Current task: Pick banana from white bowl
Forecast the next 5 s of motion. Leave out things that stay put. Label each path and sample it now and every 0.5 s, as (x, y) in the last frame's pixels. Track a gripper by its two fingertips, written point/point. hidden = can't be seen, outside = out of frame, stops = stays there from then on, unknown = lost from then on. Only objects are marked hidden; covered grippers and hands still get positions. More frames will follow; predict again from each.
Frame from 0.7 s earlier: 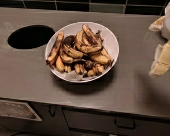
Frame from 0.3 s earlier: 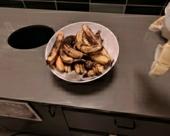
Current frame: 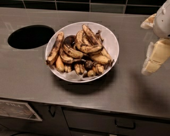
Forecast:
robot gripper: (142, 26)/(145, 73) (127, 23)/(132, 68) (122, 22)/(127, 66) (114, 19)/(120, 64) (105, 19)/(112, 64) (97, 22)/(104, 63) (93, 30)/(99, 61) (92, 36)/(96, 60) (93, 38)/(97, 62) (93, 39)/(96, 62) (92, 36)/(95, 59)

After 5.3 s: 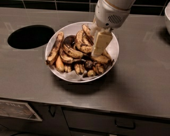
curved brown-spotted banana: (85, 45) (85, 45) (85, 45) (85, 45) (85, 45) (85, 45) (85, 45) (85, 45) (85, 43) (86, 37) (87, 29)
robot gripper: (92, 33)/(95, 55) (91, 34)/(95, 55) (91, 34)/(94, 54) (91, 39)/(93, 54) (91, 42)/(93, 54) (91, 43)/(93, 57) (91, 44)/(93, 57) (91, 45)/(93, 55) (91, 42)/(93, 51) (92, 34)/(94, 43) (91, 24)/(93, 35)

